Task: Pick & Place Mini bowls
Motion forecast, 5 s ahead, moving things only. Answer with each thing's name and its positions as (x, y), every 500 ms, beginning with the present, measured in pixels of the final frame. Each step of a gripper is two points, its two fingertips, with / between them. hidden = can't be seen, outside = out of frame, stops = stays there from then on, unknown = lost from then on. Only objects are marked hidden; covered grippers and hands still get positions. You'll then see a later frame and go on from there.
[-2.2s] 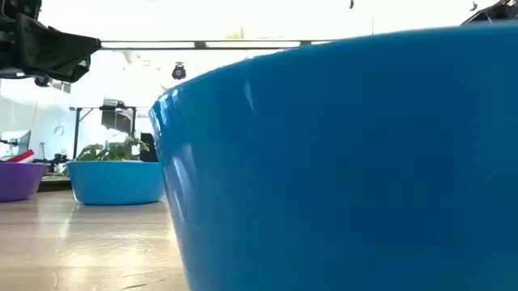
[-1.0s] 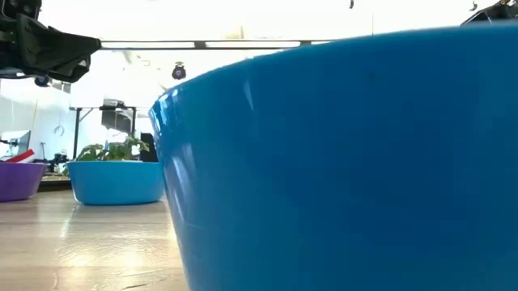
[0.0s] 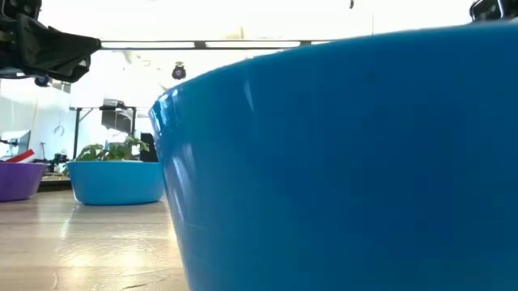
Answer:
robot's right gripper: (414, 53)/(414, 53) (421, 26)/(421, 26) outside (406, 26)/(406, 26) (430, 64)/(430, 64) (449, 70)/(449, 70) (444, 86)/(444, 86) (441, 110)/(444, 113) (448, 149)/(454, 150) (456, 170)/(462, 169) (454, 180)/(460, 179)

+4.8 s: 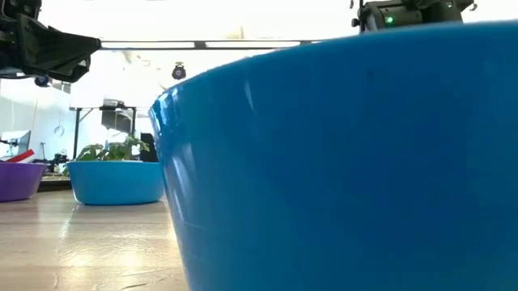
robot's right gripper: (457, 172)/(463, 171) (458, 188)/(465, 187) (466, 198)/(468, 198) (440, 175)/(440, 175) (420, 95)/(420, 95) (410, 73)/(410, 73) (394, 93)/(394, 93) (399, 104)/(399, 104) (412, 114)/(412, 114) stops

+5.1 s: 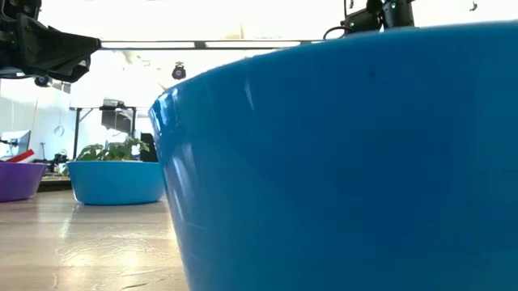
robot's right gripper: (409, 115)/(409, 115) (408, 115)/(409, 115) (404, 115)/(410, 114) (397, 106)/(401, 106) (394, 100)/(396, 100) (401, 100)/(401, 100) (405, 106)/(406, 106) (406, 106)/(406, 106) (411, 110)/(411, 110) (402, 97)/(402, 97) (374, 68)/(374, 68)

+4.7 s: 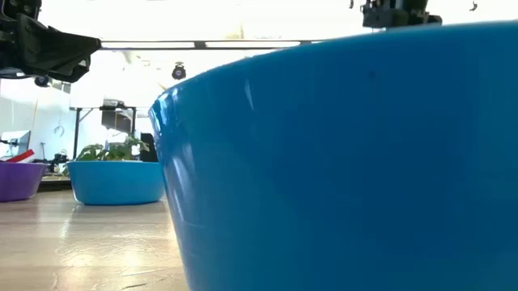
robot's left gripper: (94, 52)/(94, 52) (94, 52)/(94, 52) (98, 47)/(98, 47) (118, 55)/(118, 55) (123, 63)/(123, 63) stops
robot's right gripper: (389, 81)/(390, 81) (359, 56)/(359, 56) (355, 72)/(355, 72) (366, 100)/(366, 100) (368, 109)/(369, 110) (358, 119)/(369, 124) (355, 156)/(367, 158) (355, 185)/(365, 186) (351, 198)/(357, 198) (329, 162)/(330, 162) (326, 98)/(326, 98)

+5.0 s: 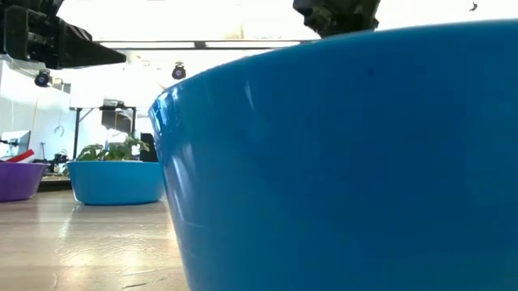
robot's right gripper: (326, 98)/(326, 98) (352, 74)/(352, 74) (379, 86)/(379, 86) (384, 100)/(384, 100) (384, 104)/(384, 104) (383, 104)/(386, 103) (380, 106)/(385, 104) (368, 108)/(372, 108) (378, 118)/(381, 117) stops

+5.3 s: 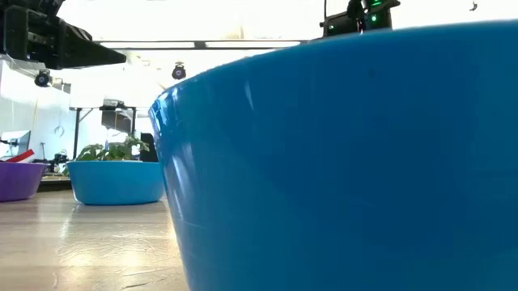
light blue mini bowl: (117, 183) (117, 183) (117, 183) (117, 183) (117, 183) (117, 183) (117, 183) (117, 183) (129, 176) (153, 163) hidden
robot's left gripper: (123, 65)/(123, 65) (123, 65)/(123, 65) (123, 64)/(123, 64) (127, 52)/(127, 52) (129, 66)/(128, 65) (132, 114)/(131, 111) (131, 148)/(131, 147) (125, 169)/(125, 170) (125, 180)/(125, 180) (178, 137)/(178, 137) (238, 147)/(238, 147)
robot's right gripper: (385, 118)/(388, 117) (385, 116)/(389, 114) (372, 82)/(375, 80) (357, 44)/(361, 44) (357, 34)/(360, 35) (350, 39)/(354, 40) (349, 46)/(352, 47) (347, 44)/(351, 45) stops

